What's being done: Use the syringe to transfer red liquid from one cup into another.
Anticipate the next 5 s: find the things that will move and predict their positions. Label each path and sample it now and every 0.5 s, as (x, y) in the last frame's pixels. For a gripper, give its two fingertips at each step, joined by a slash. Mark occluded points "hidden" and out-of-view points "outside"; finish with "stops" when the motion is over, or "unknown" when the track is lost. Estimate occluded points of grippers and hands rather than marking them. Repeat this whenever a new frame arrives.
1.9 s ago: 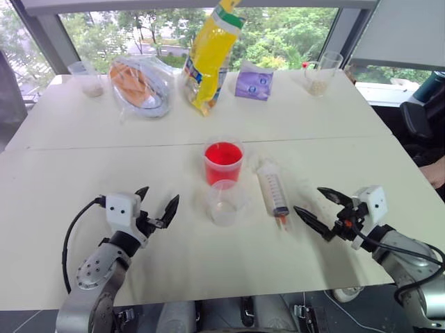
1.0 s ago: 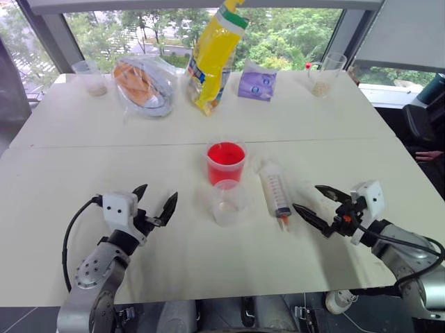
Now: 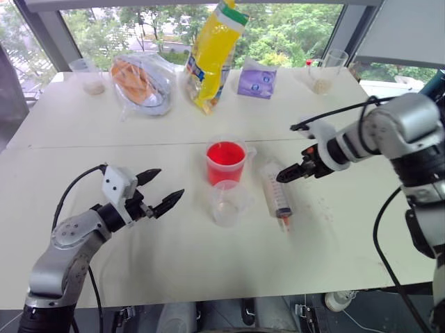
large clear plastic syringe: (276, 192) (275, 191) (278, 189) (291, 185) (269, 125) (232, 85) (219, 123) (218, 134) (220, 134) (222, 133) (222, 129)
left gripper: (162, 169)/(185, 189) (161, 168)/(186, 187) (159, 167)/(185, 186) (157, 163)/(182, 183) (148, 133)/(171, 155) (144, 100)/(164, 126) (165, 94)/(179, 122) (202, 90)/(214, 121) (213, 95)/(220, 112) (222, 99)/(226, 103) (224, 92)/(227, 96)
right gripper: (276, 180)/(285, 171) (266, 186)/(276, 173) (263, 182)/(275, 171) (274, 177)/(287, 167) (251, 115)/(271, 105) (216, 75)/(243, 62) (202, 119)/(224, 105) (203, 132)/(222, 118) (205, 130)/(224, 117) (207, 128)/(226, 114) (208, 126)/(227, 113)

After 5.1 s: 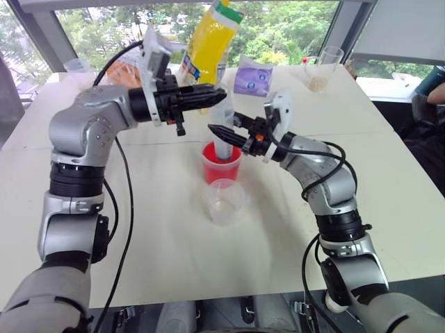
large clear plastic syringe: (222, 128) (217, 127) (211, 127) (213, 129) (221, 138) (226, 147) (225, 149) (225, 149) (223, 153) (223, 151) (224, 144)
left gripper: (225, 90)/(227, 95) (218, 82)/(226, 98) (211, 74)/(225, 100) (200, 69)/(213, 98) (200, 59)/(210, 89) (207, 59)/(212, 92) (228, 93)/(229, 128) (229, 105)/(232, 112) (223, 113)/(226, 119) (220, 112)/(223, 129) (198, 93)/(204, 123)
right gripper: (208, 126)/(227, 113) (202, 127)/(221, 114) (196, 128)/(215, 115) (197, 132)/(217, 117) (206, 142)/(226, 127) (210, 154)/(232, 137) (210, 156)/(232, 139) (211, 156)/(232, 139) (207, 157)/(228, 139) (206, 149)/(227, 133) (208, 139)/(230, 127)

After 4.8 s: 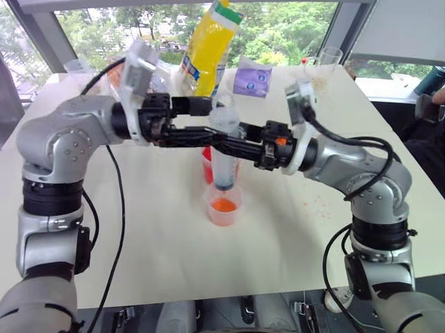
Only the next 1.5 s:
large clear plastic syringe: (224, 145) (223, 144) (252, 160) (280, 176)
left gripper: (220, 105)/(222, 137) (166, 76)/(177, 102) (177, 110)/(188, 138) (188, 143)/(199, 174)
right gripper: (209, 139)/(230, 127) (207, 138)/(229, 126) (236, 152)/(256, 140) (266, 165)/(282, 154)

